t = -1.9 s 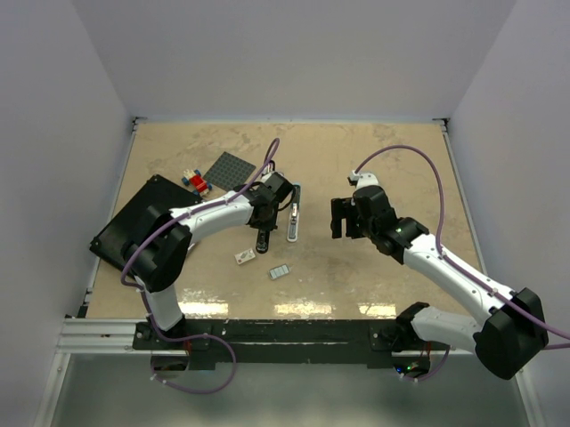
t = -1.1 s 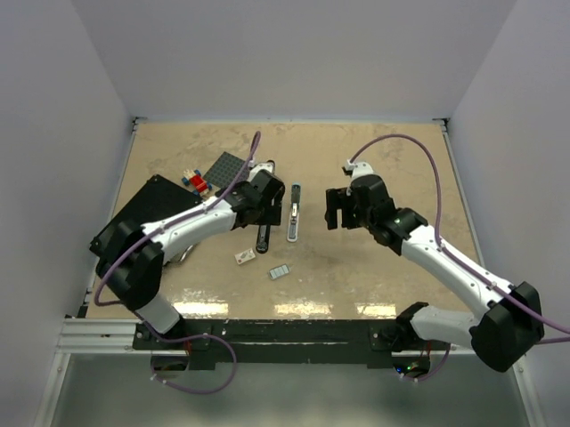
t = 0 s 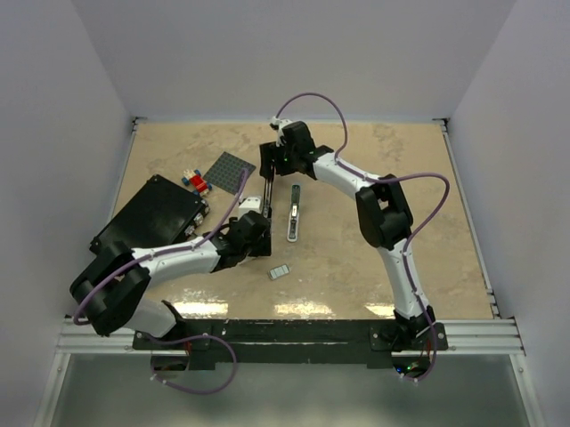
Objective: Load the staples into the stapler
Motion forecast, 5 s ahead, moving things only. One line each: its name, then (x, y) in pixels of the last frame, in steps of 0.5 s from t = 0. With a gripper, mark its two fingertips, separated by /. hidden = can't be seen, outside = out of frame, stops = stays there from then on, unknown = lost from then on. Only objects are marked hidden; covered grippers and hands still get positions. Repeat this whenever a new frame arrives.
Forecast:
black stapler: (266, 207) (263, 207) (265, 207) (266, 207) (265, 207) (264, 211) (262, 219) (258, 223) (254, 223) (249, 222) (250, 214)
robot's left gripper: (248, 242)/(268, 243) (258, 242)/(262, 243) (258, 241)/(262, 241) (259, 241)/(263, 242) (260, 239)/(264, 240) (253, 239)/(258, 240) (249, 239)/(254, 239) (248, 237)/(252, 236) (243, 236)/(247, 235) (239, 230)/(243, 229) (243, 228)/(250, 226)
robot's right gripper: (261, 173)/(282, 168) (261, 169)/(269, 167) (260, 168)/(276, 163) (259, 170)/(275, 167) (260, 170)/(267, 167) (260, 183)/(267, 177) (261, 194)/(268, 187) (259, 201)/(265, 192) (247, 212)/(254, 200) (237, 225)/(251, 207) (252, 229)/(270, 211)

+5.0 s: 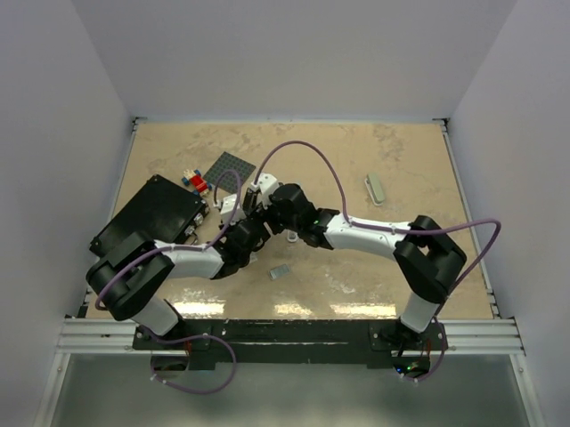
robot's left gripper: (243, 228)/(250, 226) (233, 237)/(259, 230) (225, 214)/(252, 207) (237, 218)/(252, 218) (241, 222)/(250, 222) (242, 223)/(251, 223) (240, 226)/(263, 225) (242, 220)/(268, 215) (177, 204)/(208, 199) (173, 203)/(204, 198) (173, 200)/(204, 195)
robot's right gripper: (252, 229)/(270, 211) (265, 222)/(283, 204) (289, 207)/(311, 192) (301, 214)/(325, 200) (305, 218)/(328, 205) (303, 222)/(326, 209) (305, 230)/(328, 217) (280, 263)/(300, 251) (271, 268)/(281, 264) (275, 274)/(284, 270) (277, 273)/(284, 270)

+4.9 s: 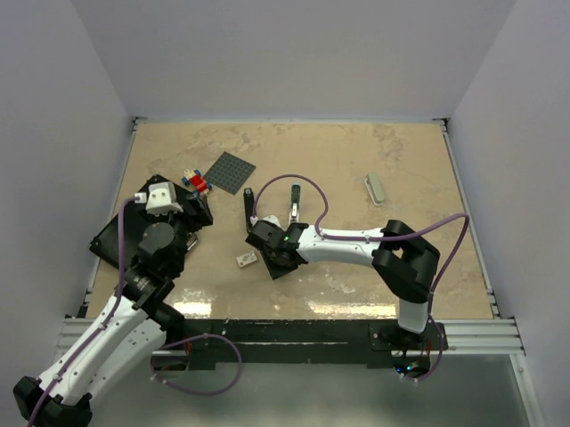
robot's right gripper: (276, 274)/(283, 270) (281, 270)/(286, 268) (282, 267)/(289, 264) (282, 264)/(285, 262) (280, 246)/(283, 245) (292, 217)/(295, 216) (313, 256)/(316, 255) (307, 262)/(316, 261) (306, 258)/(317, 256) (308, 258)/(316, 257) (310, 259)/(313, 258)

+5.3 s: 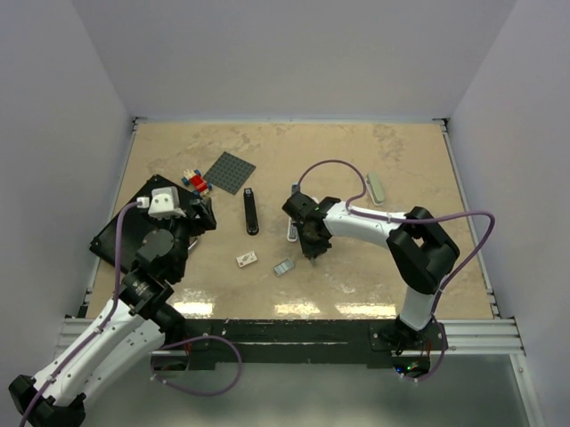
robot's left gripper: (177, 201)/(209, 198) (174, 201)/(206, 197) (175, 202)/(206, 198) (176, 203)/(207, 200) (175, 203)/(207, 200) (175, 203)/(207, 200) (175, 203)/(207, 200) (175, 203)/(207, 200) (175, 203)/(207, 200) (175, 203)/(207, 200) (189, 203)/(220, 204)
robot's right gripper: (311, 256)/(314, 255) (299, 217)/(302, 217) (289, 216)/(292, 216) (289, 215)/(292, 215) (292, 219)/(295, 219) (292, 219)/(295, 219) (292, 220)/(295, 220) (292, 223)/(296, 223) (292, 222)/(297, 223) (290, 220)/(298, 220) (295, 180)/(319, 181)

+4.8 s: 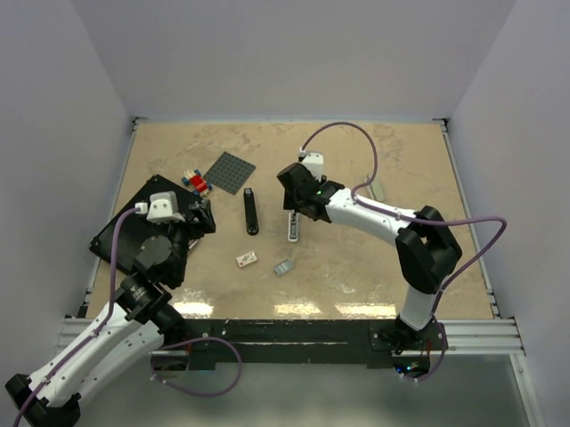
robot's left gripper: (176, 203)/(208, 200) (233, 210)/(260, 217) (280, 240)/(305, 248) (284, 241)/(304, 244) (287, 240)/(291, 241) (286, 240)/(288, 241) (283, 235)/(301, 239) (289, 232)/(295, 233) (286, 233)/(289, 234) stops
robot's right gripper: (293, 200)/(312, 201) (295, 180)/(316, 176) (299, 180)/(314, 174) (293, 186)/(307, 180) (292, 191)/(304, 186) (290, 192)/(298, 188) (291, 190)/(301, 185) (291, 190)/(301, 185) (290, 190)/(299, 185) (293, 186)/(301, 182) (296, 188)/(300, 186)

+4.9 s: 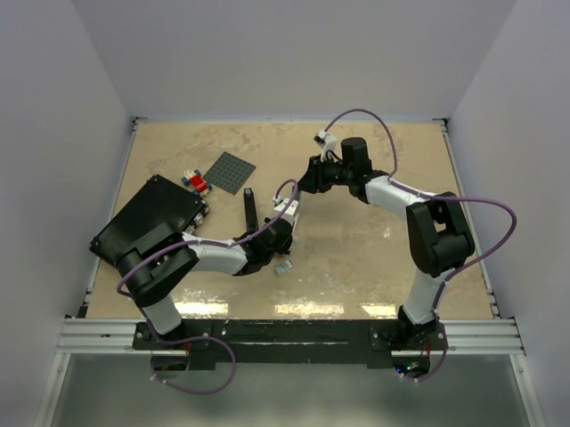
robot's left gripper: (285, 233)/(288, 235) (285, 234)/(288, 235) (284, 234)/(288, 235) (269, 233)/(292, 241) (278, 212)/(298, 218) (277, 225)/(292, 232) (281, 229)/(289, 233) (280, 230)/(289, 234) (267, 198)/(296, 204) (163, 173)/(197, 163) (88, 190)/(125, 172)
robot's right gripper: (295, 187)/(299, 186) (294, 208)/(297, 205) (295, 221)/(299, 218) (316, 204)/(322, 202) (335, 205)/(355, 204) (342, 208)/(363, 207) (343, 209)/(364, 209) (342, 211)/(364, 211) (351, 206)/(375, 206) (376, 187)/(410, 194) (417, 160)/(454, 174)

